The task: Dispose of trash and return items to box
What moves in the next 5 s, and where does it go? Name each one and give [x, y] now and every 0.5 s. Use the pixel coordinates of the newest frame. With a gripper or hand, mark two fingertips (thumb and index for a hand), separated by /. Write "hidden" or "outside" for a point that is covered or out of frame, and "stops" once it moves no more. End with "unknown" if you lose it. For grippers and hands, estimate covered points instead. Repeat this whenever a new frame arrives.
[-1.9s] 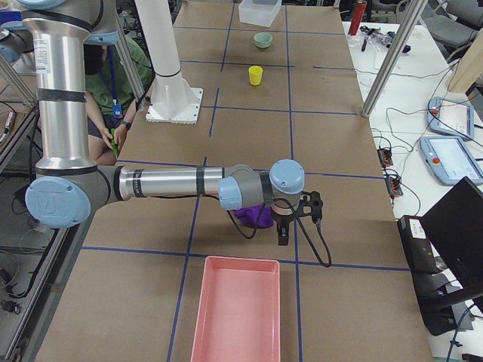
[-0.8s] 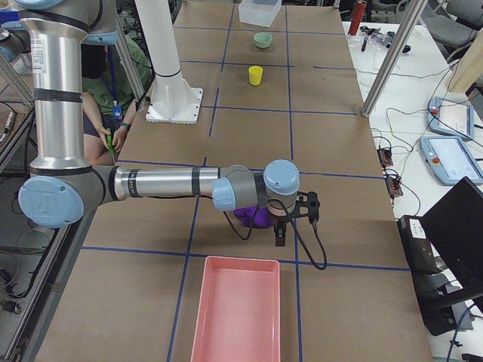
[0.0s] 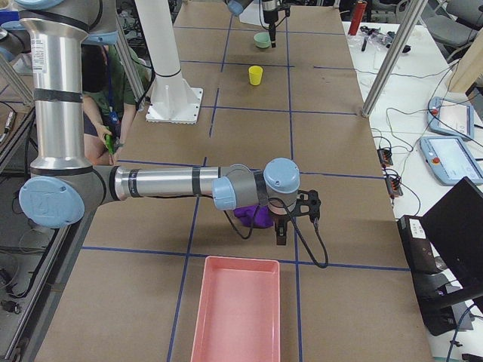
purple cloth: [254, 213] [254, 213] [254, 213] [254, 213] [254, 213] [254, 213] [254, 213] [254, 211] [260, 200] [265, 189] [271, 179]
yellow cup: [256, 75] [256, 75] [254, 74] [253, 73] [268, 43] [284, 12] hidden hidden hidden hidden [260, 3]
hand on the left: [111, 135]/[109, 146] [112, 133]/[109, 144] [112, 129]/[109, 142] [112, 126]/[109, 140] [112, 125]/[108, 137] [112, 124]/[107, 134] [114, 132]/[109, 141] [117, 140]/[113, 149] [118, 142]/[114, 151] stops
hand on the right: [115, 149]/[112, 161] [115, 153]/[113, 163] [115, 153]/[113, 162] [115, 152]/[113, 162] [113, 154]/[112, 163] [111, 155]/[110, 164] [108, 124]/[105, 128] [105, 89]/[99, 85] [102, 77]/[99, 71] [98, 66]/[98, 56] [96, 59]/[98, 47]
robot's left gripper: [272, 46]/[272, 52] [258, 65]/[258, 72] [253, 70]/[253, 76] [253, 71]/[253, 71] [269, 41]/[269, 41] [285, 8]/[285, 9] outside outside outside outside [260, 3]/[260, 3]
robot's right gripper: [281, 215]/[281, 240] [281, 213]/[282, 239] [282, 212]/[283, 238] [282, 211]/[283, 237] [280, 201]/[279, 225] [268, 194]/[267, 216] [252, 202]/[251, 222] [249, 206]/[249, 220] [253, 198]/[253, 200] [260, 177]/[260, 179] [268, 164]/[267, 166]

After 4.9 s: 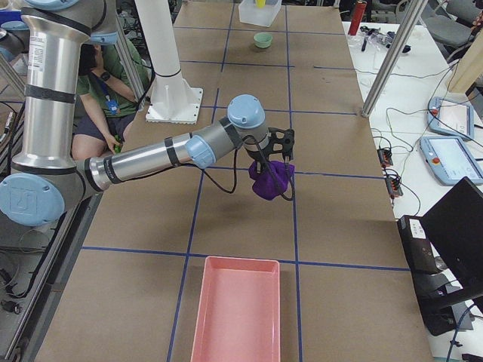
purple cloth: [270, 179] [275, 176] [278, 174] [277, 184] [273, 220] [270, 257] [265, 291] [261, 312] [258, 317] [255, 322] [254, 322]
yellow cup: [260, 2] [260, 8] [260, 12] [260, 12] [260, 12] [260, 12] hidden hidden hidden hidden hidden
pale green bowl: [263, 40] [263, 40] [263, 40] [263, 40] [263, 40] [263, 40] [263, 40] [262, 40] [259, 39] [257, 38] [260, 29]
hand on the left: [119, 144]/[115, 152] [119, 144]/[115, 152] [119, 143]/[115, 152] [118, 143]/[115, 152] [118, 144]/[115, 152] [118, 145]/[115, 152] [118, 146]/[115, 153] [116, 146]/[114, 153] [113, 144]/[112, 152] [110, 142]/[109, 151] [108, 142]/[106, 150]
hand on the right: [96, 59]/[98, 47] [97, 60]/[98, 47] [102, 80]/[103, 74] [111, 122]/[113, 129] [109, 121]/[114, 127] [108, 121]/[114, 126] outside outside outside [108, 139]/[111, 149] [108, 139]/[111, 150]
robot's left gripper: [261, 1]/[260, 1] [260, 9]/[260, 9] [263, 8]/[261, 11] outside/[269, 5] outside/[276, 2] [274, 13]/[270, 19] [267, 28]/[263, 34] [264, 37]/[262, 41] [263, 41]/[262, 41] [258, 40]/[258, 40] [260, 34]/[260, 34]
robot's right gripper: [267, 165]/[267, 167] [271, 160]/[271, 161] [272, 158]/[272, 160] [273, 159]/[273, 161] [272, 181]/[272, 183] [266, 238]/[266, 240] [257, 281]/[257, 283] [257, 302]/[258, 304] [257, 307]/[257, 309] [255, 292]/[258, 318] [263, 259]/[265, 289]

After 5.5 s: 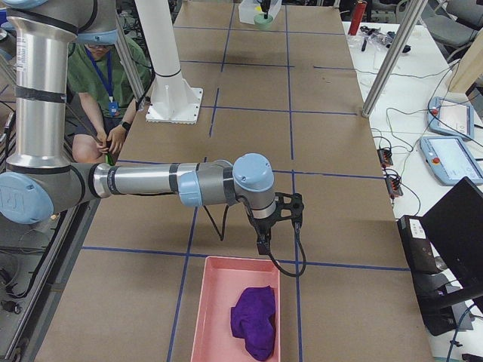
pale green bowl: [263, 21] [265, 10] [264, 1] [263, 4] [263, 8] stops
robot's left gripper: [266, 23]/[265, 23] [271, 2]/[271, 2] outside outside outside outside outside outside outside outside/[269, 1] outside/[268, 1]
robot's right gripper: [268, 224]/[267, 251] [270, 210]/[269, 237] [267, 204]/[267, 230] [267, 201]/[268, 227] [268, 198]/[269, 224] [269, 197]/[270, 223] [268, 198]/[270, 224] [267, 205]/[268, 230] [264, 210]/[263, 236] [261, 214]/[260, 240] [259, 218]/[258, 244]

